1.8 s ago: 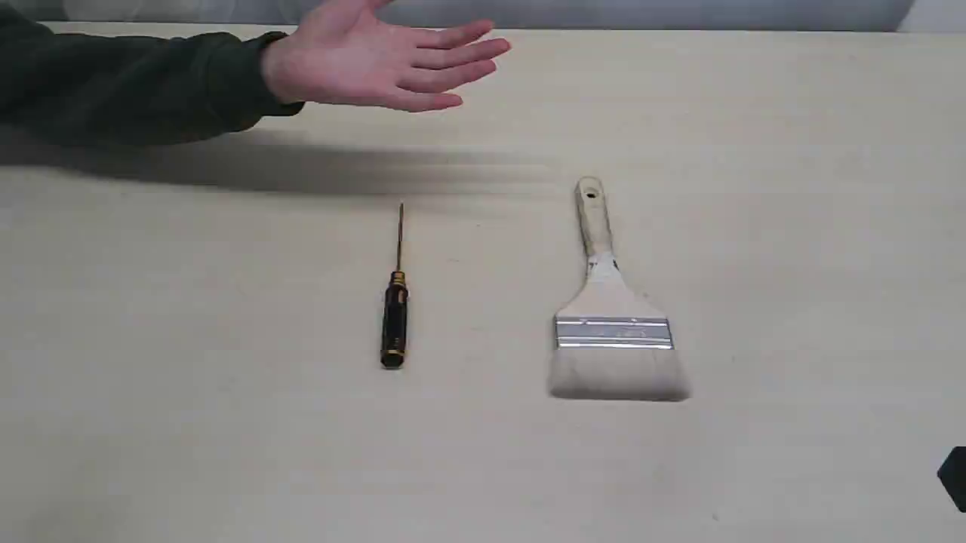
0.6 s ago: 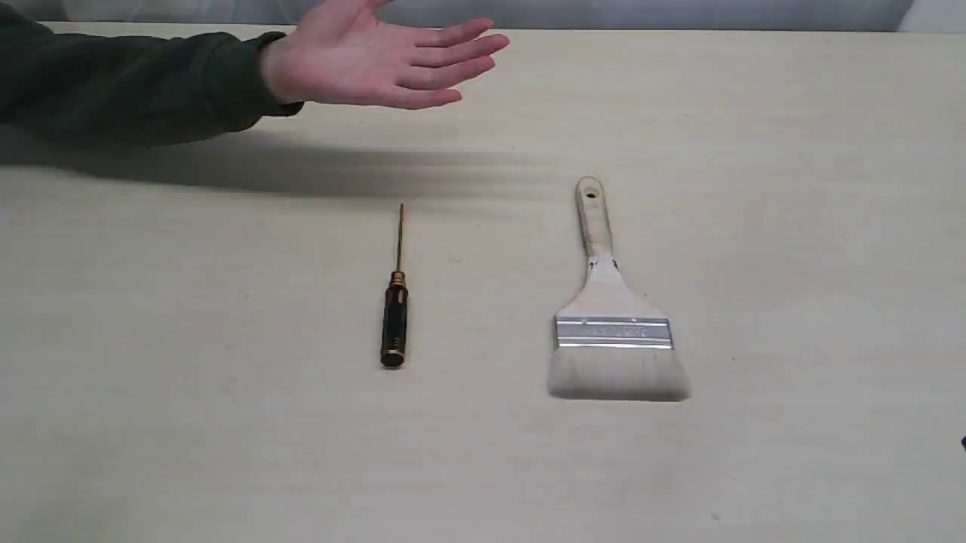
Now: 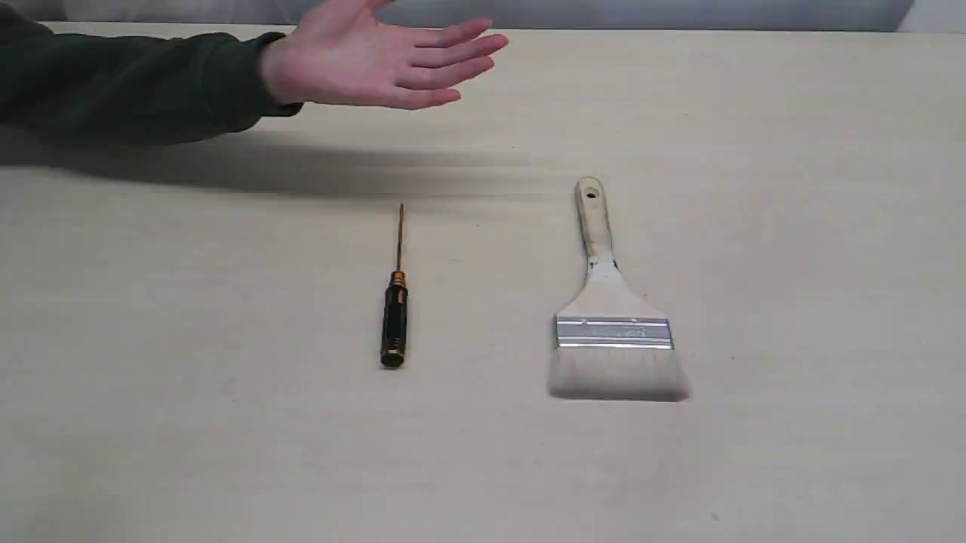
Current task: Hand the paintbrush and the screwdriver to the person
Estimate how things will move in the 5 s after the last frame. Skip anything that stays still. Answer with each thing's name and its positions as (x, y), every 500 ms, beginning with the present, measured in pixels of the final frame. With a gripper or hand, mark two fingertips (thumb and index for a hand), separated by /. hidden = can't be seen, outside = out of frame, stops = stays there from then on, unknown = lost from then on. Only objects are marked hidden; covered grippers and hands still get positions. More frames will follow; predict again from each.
person's hand: (403, 0)/(489, 23) (402, 0)/(490, 20) (400, 0)/(491, 18) (395, 0)/(490, 11) (392, 0)/(487, 4) (391, 0)/(487, 0) (391, 0)/(489, 0) (391, 0)/(489, 2) (397, 0)/(491, 10) stops
robot's right gripper: outside outside outside outside outside (694, 37)/(700, 36) (636, 152)/(681, 144) (602, 220)/(661, 213) (593, 245)/(651, 238) (554, 255)/(611, 248) (556, 257)/(613, 249)

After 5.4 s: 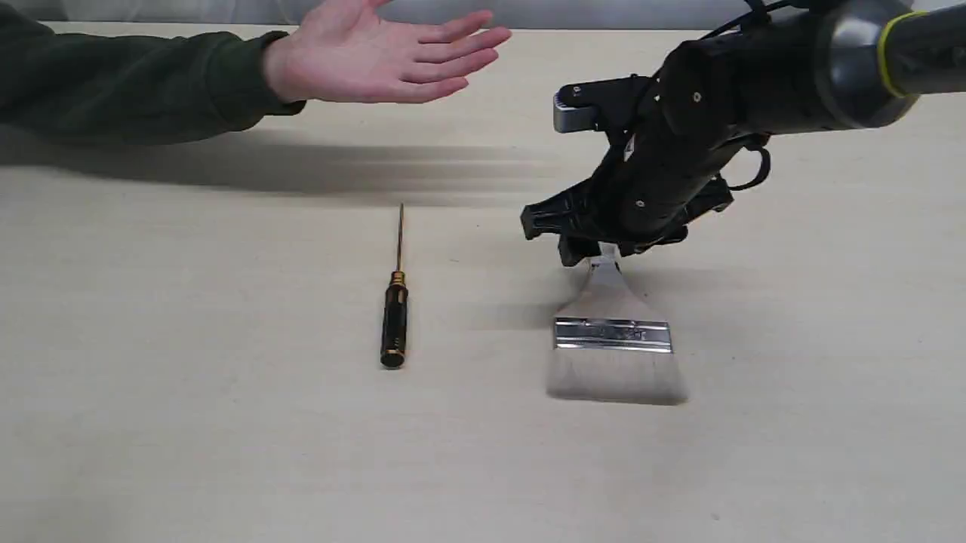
wide paintbrush with wooden handle: (611, 308) (611, 308) (613, 308) (625, 294) (640, 216) (572, 105) (503, 40) (461, 22) (450, 33) stops
robot's right gripper: (562, 254)/(620, 246) (568, 261)/(626, 253) (583, 279)/(621, 273) (587, 273)/(623, 266) (609, 178)/(649, 171) (580, 58)/(622, 54) outside outside (411, 3)/outside outside (439, 22)/(512, 12)

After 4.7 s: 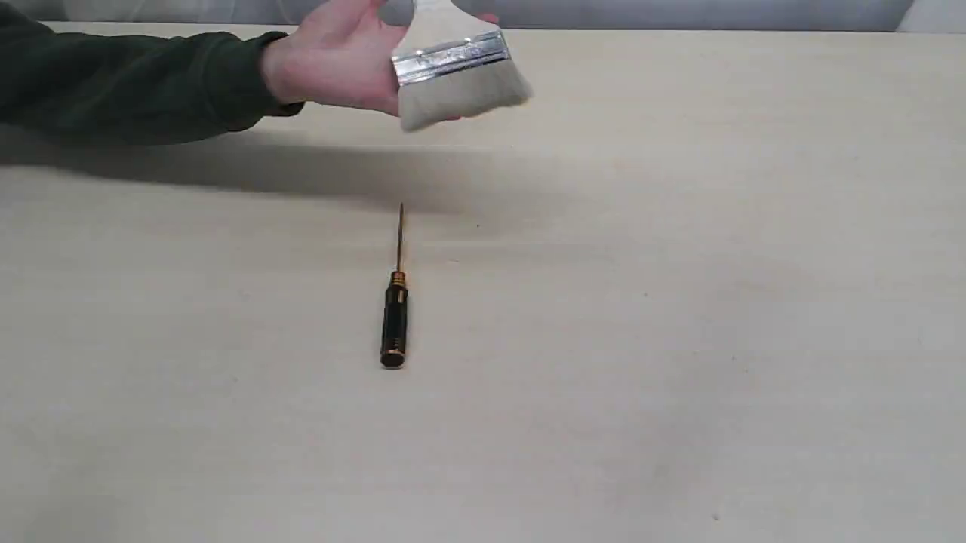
black and gold screwdriver: (395, 297) (395, 297) (395, 297) (395, 297) (395, 297) (395, 297) (400, 299) (424, 310) (448, 321) (400, 255) (381, 105)
person's hand: (395, 0)/(497, 18) (383, 0)/(486, 12) outside outside outside outside (345, 0)/(428, 2) (370, 0)/(457, 10) (395, 0)/(486, 18) (407, 0)/(486, 29) (413, 1)/(487, 45)
robot's right gripper: outside (432, 60)/(507, 50) (366, 229)/(431, 208) (380, 292)/(441, 272) (377, 296)/(436, 278) (370, 315)/(429, 299) (371, 320)/(429, 301) (427, 322)/(449, 311) (445, 344)/(467, 331) (397, 293)/(422, 276) (366, 142)/(394, 130)

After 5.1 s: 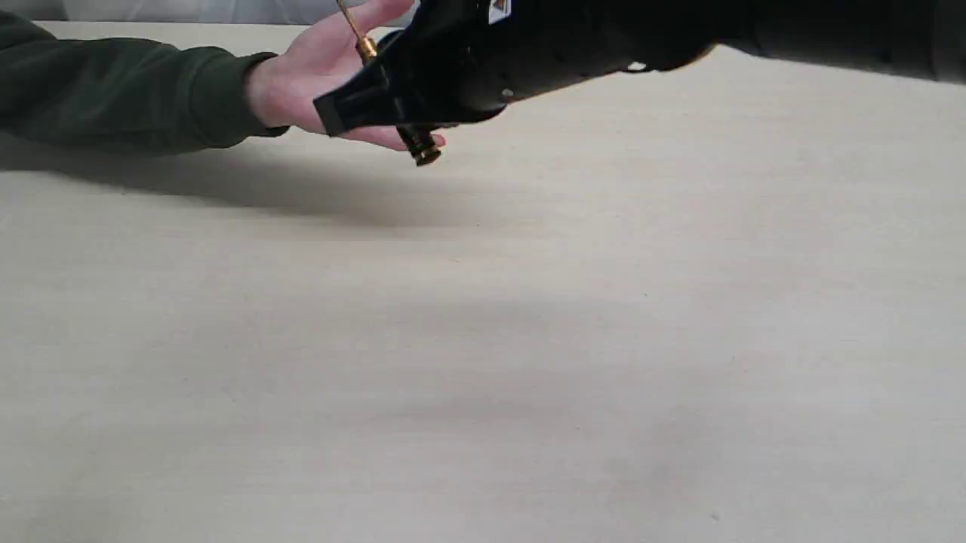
black and gold screwdriver: (379, 71) (364, 42) (386, 56) (389, 53) (389, 53) hidden hidden hidden hidden hidden hidden
person's hand: (414, 2)/(488, 48) (415, 6)/(488, 56) (408, 0)/(488, 50) (405, 3)/(488, 50) (409, 13)/(450, 49) (389, 12)/(341, 3) outside outside outside outside outside
robot's right gripper: (366, 103)/(394, 92) (350, 62)/(376, 53) (383, 69)/(408, 62) (372, 41)/(437, 25) outside (536, 11)/(571, 2) (748, 156)/(755, 153) (867, 255)/(873, 252) (903, 311)/(907, 307) (923, 308)/(930, 302) (893, 333)/(899, 327)

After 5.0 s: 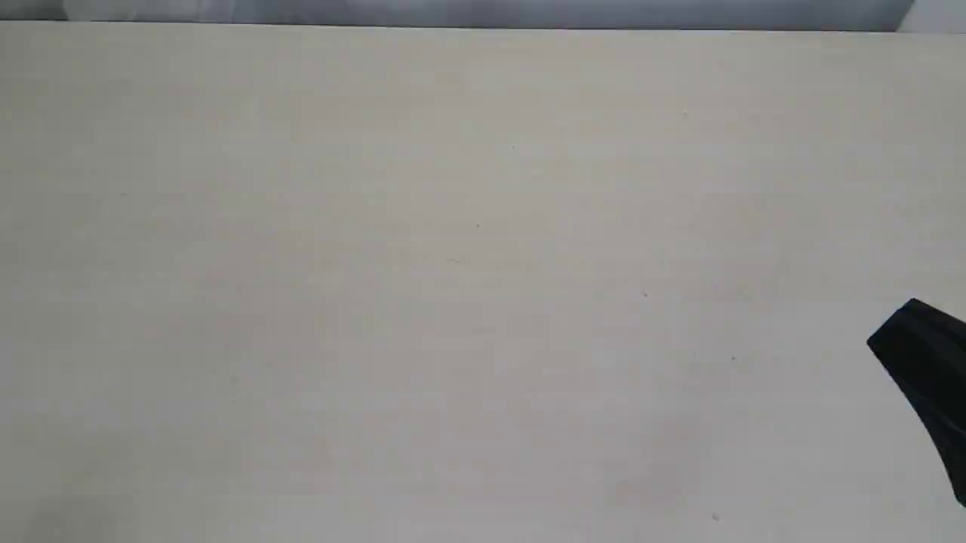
robot's right gripper: (893, 333)/(899, 327) (892, 334)/(898, 329) (899, 331)/(906, 325) outside outside outside stops

